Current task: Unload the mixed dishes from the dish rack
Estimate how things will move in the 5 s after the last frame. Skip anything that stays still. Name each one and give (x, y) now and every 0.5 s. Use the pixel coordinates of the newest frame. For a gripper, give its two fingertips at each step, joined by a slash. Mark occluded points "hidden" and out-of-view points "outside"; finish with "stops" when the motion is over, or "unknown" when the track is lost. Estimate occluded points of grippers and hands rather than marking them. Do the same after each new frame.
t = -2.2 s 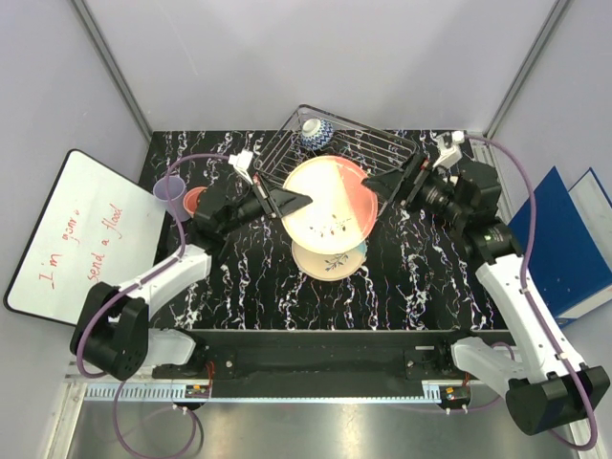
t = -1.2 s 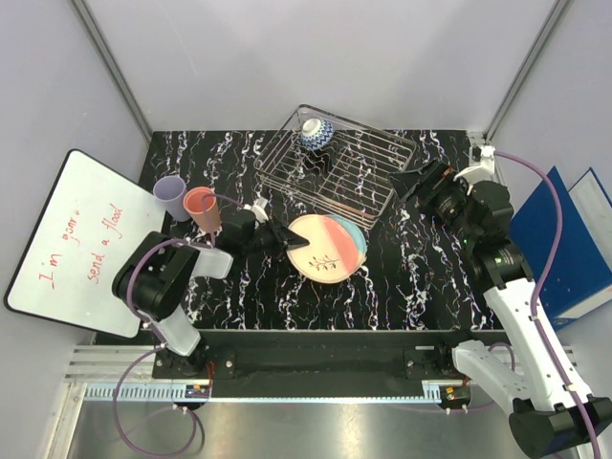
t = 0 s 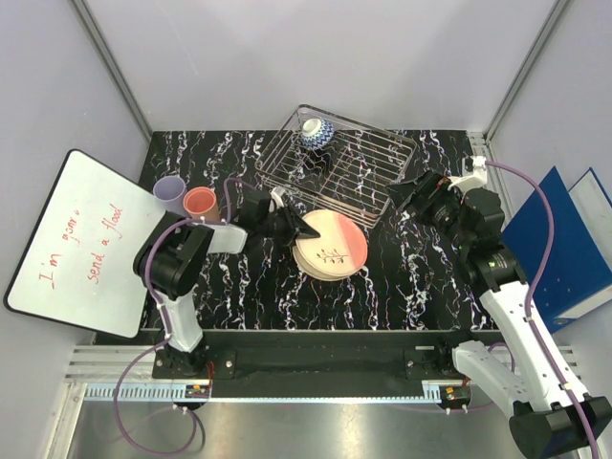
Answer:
cream and pink plate: (331, 243) (327, 249) (323, 250) (319, 250) (329, 249) (329, 252) (335, 253) (330, 257) (318, 259) (306, 263) (306, 263)
robot's left gripper: (316, 238)/(319, 236) (307, 254)/(321, 242) (287, 257)/(310, 245) (298, 254)/(305, 251) (308, 248)/(311, 247) (309, 255)/(311, 253) (317, 252)/(319, 251) (305, 266)/(321, 257) (280, 266)/(303, 262) (261, 266)/(285, 266) (265, 239)/(289, 238)
robot's right gripper: (387, 186)/(410, 197) (388, 188)/(410, 198) (387, 192)/(409, 202) (386, 192)/(406, 202) (384, 192)/(405, 203) (383, 194)/(403, 205) (382, 196)/(403, 206) (382, 198)/(402, 208) (381, 199)/(401, 210) (380, 198)/(399, 208) (377, 199)/(396, 209)

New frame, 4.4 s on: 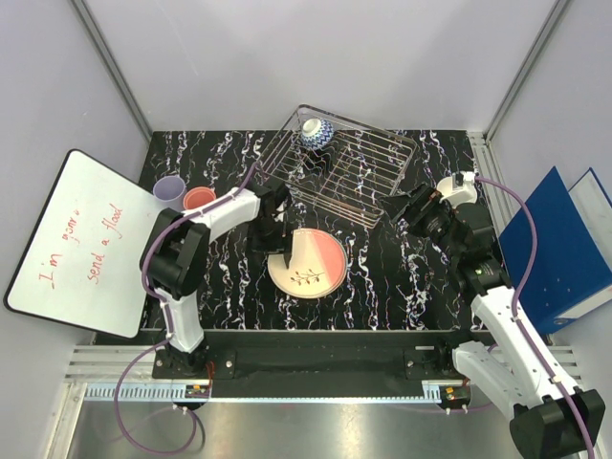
robot's left gripper: (263, 267)/(287, 266) (261, 253)/(286, 252) (269, 199)/(293, 198) (267, 199)/(292, 200) (264, 218)/(288, 219) (265, 222)/(289, 222) (266, 224)/(289, 224) (268, 227)/(292, 226) (271, 231)/(294, 227) stops
robot's right gripper: (380, 198)/(399, 209) (378, 198)/(396, 208) (364, 168)/(386, 181) (330, 116)/(350, 128) (321, 114)/(338, 125) (318, 126)/(335, 137) (317, 136)/(334, 147) (332, 122)/(352, 134) (366, 133)/(392, 146) (392, 166)/(414, 175) (390, 188)/(412, 196)

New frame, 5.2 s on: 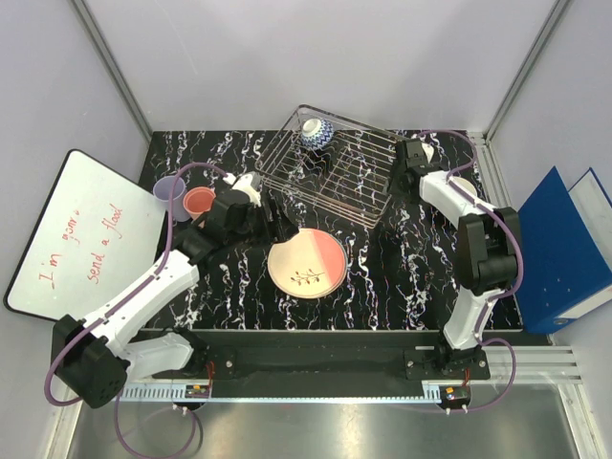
wire dish rack: (336, 165) (341, 167) (344, 168) (344, 168) (344, 168) (344, 167) (341, 170) (333, 175) (327, 174) stops
blue patterned bowl with red interior: (317, 134) (319, 137) (321, 139) (321, 139) (321, 138) (319, 138) (313, 142) (302, 150) (292, 151) stops
robot's left gripper: (274, 233)/(297, 229) (274, 235)/(297, 231) (263, 184)/(290, 176) (244, 169)/(268, 160) (249, 167)/(273, 159) (264, 176)/(279, 171) (269, 181)/(269, 181) (261, 201)/(262, 201) (256, 204)/(257, 204) (252, 204)/(259, 202) (241, 196)/(269, 188)
robot's right gripper: (390, 195)/(406, 200) (404, 196)/(404, 196) (409, 190)/(409, 190) (410, 193)/(410, 193) (408, 192)/(408, 192) (408, 192)/(408, 192) (406, 191)/(406, 191) (400, 195)/(400, 195) (392, 184)/(392, 184) (393, 188)/(393, 188) (392, 186)/(413, 193)

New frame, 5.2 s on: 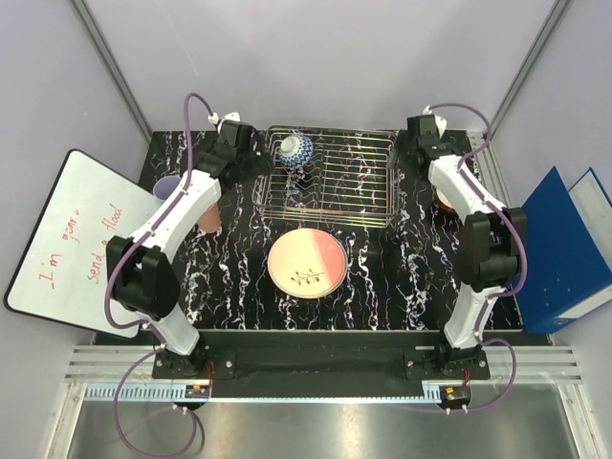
robot's left gripper: (238, 177)/(268, 167) (238, 171)/(268, 160) (243, 179)/(272, 169) (244, 192)/(273, 181) (245, 198)/(273, 187) stops
robot's right gripper: (394, 165)/(419, 174) (356, 106)/(373, 116) (310, 126)/(324, 134) (307, 139)/(322, 146) (299, 146)/(314, 152) (299, 148)/(314, 154) (299, 145)/(314, 151) (296, 137)/(310, 143) (295, 136)/(310, 142) (296, 143)/(311, 150) (296, 144)/(311, 150)

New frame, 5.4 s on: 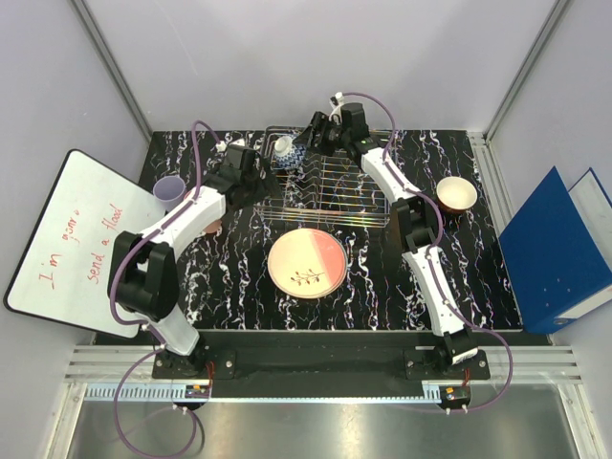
robot's left gripper: (251, 201)/(278, 190) (251, 201)/(278, 190) (251, 201)/(278, 190) (252, 202)/(278, 192) (256, 207)/(282, 198) (257, 208)/(283, 199) (259, 208)/(285, 199) (251, 202)/(276, 190) (247, 185)/(270, 171) stops
robot's right gripper: (293, 144)/(306, 150) (288, 144)/(297, 149) (293, 150)/(303, 155) (290, 147)/(301, 152) (286, 146)/(294, 151) (281, 148)/(284, 151) (276, 158)/(280, 161) (275, 161)/(284, 162) (273, 167)/(285, 163) (282, 159)/(282, 159) (285, 161)/(285, 161)

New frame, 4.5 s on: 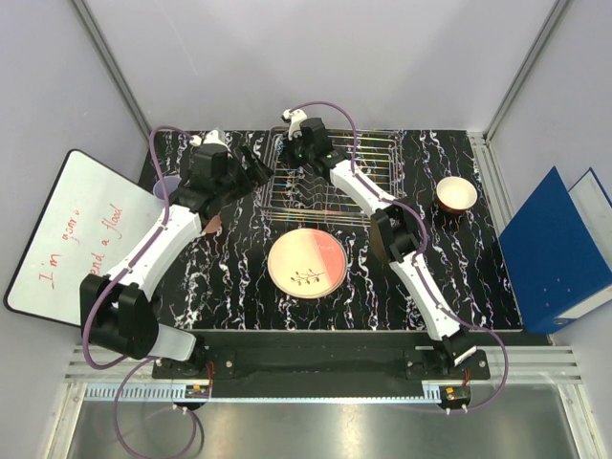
wire dish rack: (332, 177) (336, 181) (342, 184) stops
blue patterned bowl with red interior: (288, 149) (294, 150) hidden hidden hidden (368, 135) (411, 171) (447, 191) (466, 189) (465, 185) (460, 189)
robot's left gripper: (248, 186)/(271, 172) (247, 187)/(271, 173) (247, 194)/(270, 180) (247, 194)/(270, 180) (248, 194)/(271, 180) (268, 199)/(293, 189) (264, 217)/(289, 208) (264, 226)/(289, 217) (264, 228)/(289, 219) (266, 231)/(291, 222) (267, 232)/(292, 223)
robot's right gripper: (282, 159)/(282, 159) (286, 161)/(286, 161) (293, 158)/(293, 158) (296, 151)/(296, 151) (306, 128)/(306, 128) (339, 137)/(339, 137) (398, 170)/(398, 170) (436, 191)/(436, 191) (447, 183)/(447, 183) (448, 177)/(448, 177) (446, 182)/(446, 182)

